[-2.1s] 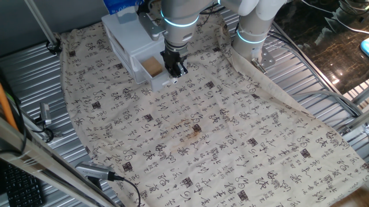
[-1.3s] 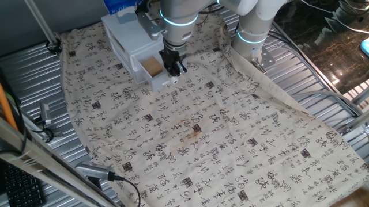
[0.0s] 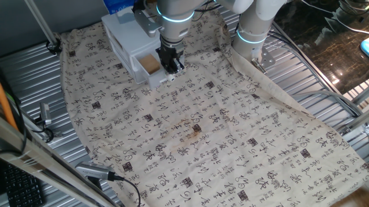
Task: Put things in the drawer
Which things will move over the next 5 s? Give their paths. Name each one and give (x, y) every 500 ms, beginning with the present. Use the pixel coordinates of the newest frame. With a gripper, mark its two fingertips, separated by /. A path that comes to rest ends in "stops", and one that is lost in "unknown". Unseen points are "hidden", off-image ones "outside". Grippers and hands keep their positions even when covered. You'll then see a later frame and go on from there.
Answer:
white plastic drawer: (156, 62) (154, 60) (152, 57) (150, 55) (147, 52) (145, 50) (143, 47) (141, 45) stops
brown wooden block: (150, 64) (148, 63) (147, 61) (145, 59) (144, 57) (142, 55) (140, 53) hidden hidden hidden hidden
gripper: (168, 73)/(168, 73) (167, 71)/(167, 71) (165, 69)/(165, 69) (163, 67)/(163, 67) (160, 63)/(160, 63) (158, 60)/(158, 60) (157, 58)/(157, 58) (156, 56)/(156, 56) (155, 54)/(155, 54) stops

